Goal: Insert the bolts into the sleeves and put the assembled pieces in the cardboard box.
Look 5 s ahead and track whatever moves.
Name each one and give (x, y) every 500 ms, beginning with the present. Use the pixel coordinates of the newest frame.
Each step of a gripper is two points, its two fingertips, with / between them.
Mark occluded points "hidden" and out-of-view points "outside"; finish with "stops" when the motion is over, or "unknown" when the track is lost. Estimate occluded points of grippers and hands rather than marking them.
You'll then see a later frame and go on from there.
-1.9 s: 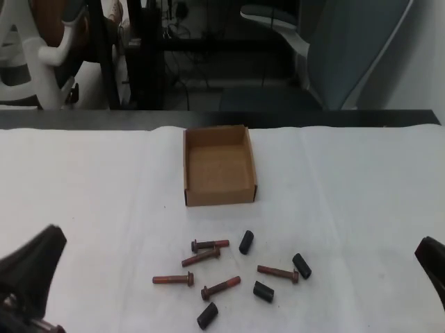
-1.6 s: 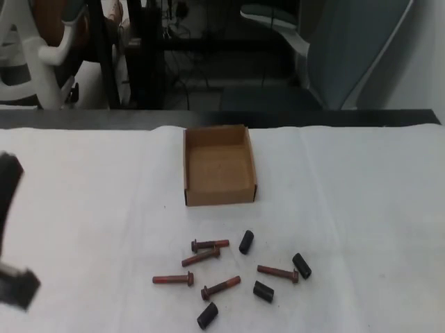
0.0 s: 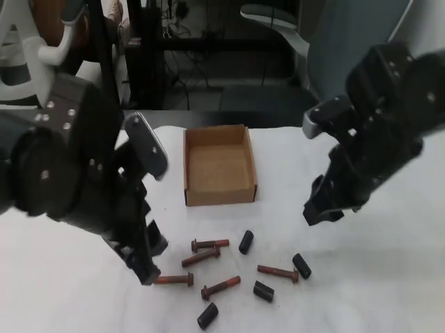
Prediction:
rusty bolt: (174, 280) (174, 280) (174, 280) (174, 280) (174, 280) (174, 280) (174, 280) (174, 282) (180, 235) (190, 144) hidden
black sleeve: (302, 266) (302, 266) (303, 266) (310, 242) (319, 209) hidden hidden hidden hidden hidden (327, 109)
left gripper: (154, 272)/(165, 244) (154, 273)/(165, 245) (153, 275)/(165, 247) (158, 283)/(167, 255) (164, 293)/(170, 265) (170, 292)/(174, 268) (172, 292)/(176, 271) (175, 292)/(176, 277) (183, 238)/(182, 227) (195, 143)/(189, 130) outside
right gripper: (316, 215)/(337, 215) (300, 249)/(321, 242) (293, 264)/(314, 255) (300, 243)/(319, 235) (312, 210)/(328, 204) (329, 186)/(342, 182) (339, 179)/(351, 174) (339, 180)/(351, 175) (337, 160)/(346, 152) (333, 123)/(336, 110) (324, 110)/(330, 92)

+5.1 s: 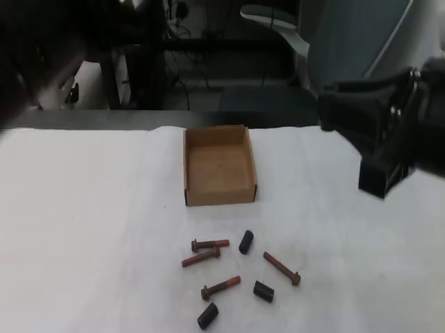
rusty bolt: hidden (227, 53) (241, 71) (252, 82) (251, 85) (250, 88) (251, 105) (254, 137) (244, 146) (230, 143) (235, 165)
black sleeve: (327, 109) (271, 175) (260, 173) (253, 139) (253, 138) (254, 138) (256, 133) (255, 143) (244, 145) (230, 144) (237, 167)
left gripper: outside (232, 36)/(218, 28) (248, 56)/(233, 46) (260, 66)/(245, 58) (258, 69)/(243, 60) (257, 71)/(241, 63) (266, 94)/(239, 79) (218, 57)/(182, 45) (156, 60)/(133, 57) (154, 169)/(145, 161) (172, 222)/(159, 208)
right gripper: (321, 108)/(328, 90) (268, 180)/(275, 158) (257, 174)/(264, 155) (248, 142)/(259, 121) (248, 141)/(259, 120) (248, 140)/(260, 120) (250, 137)/(262, 116) (248, 143)/(260, 128) (236, 142)/(247, 134) (224, 143)/(234, 136) (231, 159)/(243, 152)

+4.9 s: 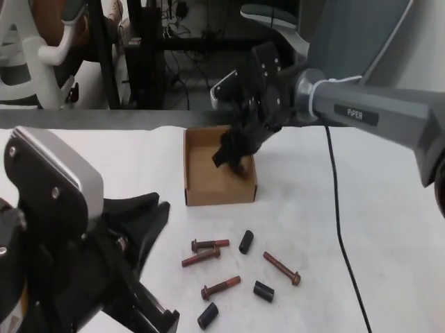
rusty bolt: (220, 287) (220, 287) (220, 287) (220, 287) (220, 287) (220, 287) (220, 287) (220, 287) (220, 288) (219, 278) (218, 221)
left gripper: (166, 207)/(155, 196) (197, 282)/(175, 253) (208, 309)/(227, 291) (196, 321)/(219, 307) (197, 321)/(214, 311) outside outside outside outside outside outside
right gripper: (229, 166)/(241, 159) (236, 130)/(252, 123) (305, 130)/(325, 120) (327, 177)/(354, 166) (325, 184)/(356, 173) (304, 207)/(328, 194) (273, 248)/(286, 230) (242, 288)/(244, 266) (224, 302)/(220, 283) (215, 286)/(212, 273) (213, 223)/(214, 210)

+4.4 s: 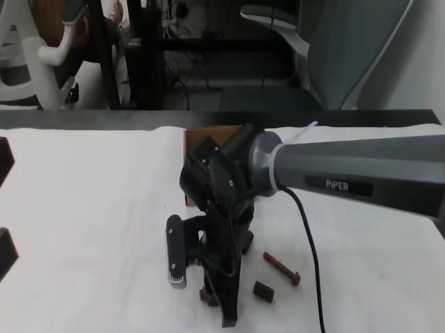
rusty bolt: (219, 289) (219, 232) (218, 175) (217, 132) (214, 144) (211, 155) (207, 165) (202, 170) (198, 176) (196, 188) (201, 200)
black sleeve: hidden hidden hidden (146, 231) (168, 224) (190, 218) (203, 214) (201, 208) (198, 201) (196, 196) (201, 196)
left gripper: outside outside outside (155, 238)/(141, 227) (176, 231)/(163, 220) (198, 224)/(185, 214) (211, 220)/(198, 210) (210, 213)/(196, 203) (207, 204)/(193, 194) (205, 199)/(190, 189) (210, 199)/(195, 189)
right gripper: (216, 298)/(212, 286) (213, 235)/(214, 223) (211, 172)/(215, 159) (209, 124)/(216, 111) (205, 136)/(212, 123) (202, 148)/(209, 135) (198, 156)/(205, 143) (193, 161)/(200, 148) (188, 166)/(196, 153) (182, 174)/(198, 154) (202, 118)/(232, 96)

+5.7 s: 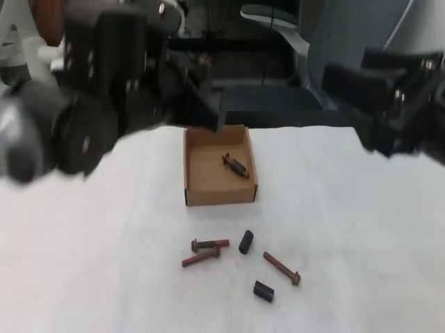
rusty bolt: (204, 80) (215, 134) (220, 171) (221, 178) (221, 178) (221, 178) hidden hidden hidden hidden (221, 178)
rusty bolt: (282, 268) (282, 268) (282, 268) (282, 268) (282, 268) (282, 268) (282, 268) (281, 270) (256, 200) (227, 112) (190, 74)
black sleeve: (204, 76) (216, 131) (221, 171) (221, 178) (221, 178) (221, 178) hidden hidden hidden hidden (221, 178)
left gripper: (209, 78)/(199, 71) (214, 133)/(219, 129) (217, 175)/(228, 170) (230, 170)/(241, 159) (244, 170)/(254, 155) (255, 233)/(267, 218) (273, 273)/(285, 259) (280, 279)/(288, 270) (260, 204)/(261, 195) (233, 110)/(227, 99) (199, 66)/(187, 54)
right gripper: (325, 76)/(364, 57) (321, 130)/(357, 110) (320, 144)/(355, 125) (315, 151)/(348, 133) (312, 154)/(344, 138) (323, 144)/(350, 132) outside outside outside outside (306, 254)/(331, 231)

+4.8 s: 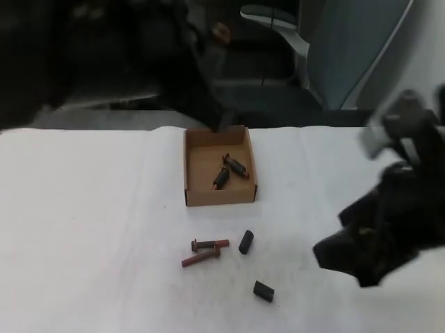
rusty bolt: (209, 59) (162, 98) (143, 118) (143, 121) (133, 101) (122, 73) (132, 40) (188, 31) (200, 38) (209, 37) (222, 60)
black sleeve: (264, 291) (264, 291) (264, 291) (265, 286) (270, 276) (259, 205) (233, 155) (230, 137) (236, 101) (234, 101) (229, 113)
left gripper: (218, 54)/(207, 42) (171, 85)/(158, 73) (153, 103)/(139, 92) (153, 108)/(139, 96) (142, 86)/(128, 74) (130, 56)/(114, 44) (137, 18)/(119, 9) (191, 15)/(173, 8) (203, 22)/(185, 16) (212, 20)/(194, 14) (227, 46)/(209, 37)
right gripper: (316, 252)/(341, 216) (291, 256)/(317, 252) (262, 278)/(287, 282) (254, 288)/(274, 284) (262, 278)/(277, 271) (250, 207)/(260, 192) (220, 157)/(231, 138) (218, 136)/(232, 117) (221, 96)/(236, 77) (219, 94)/(234, 74) (214, 106)/(232, 85)

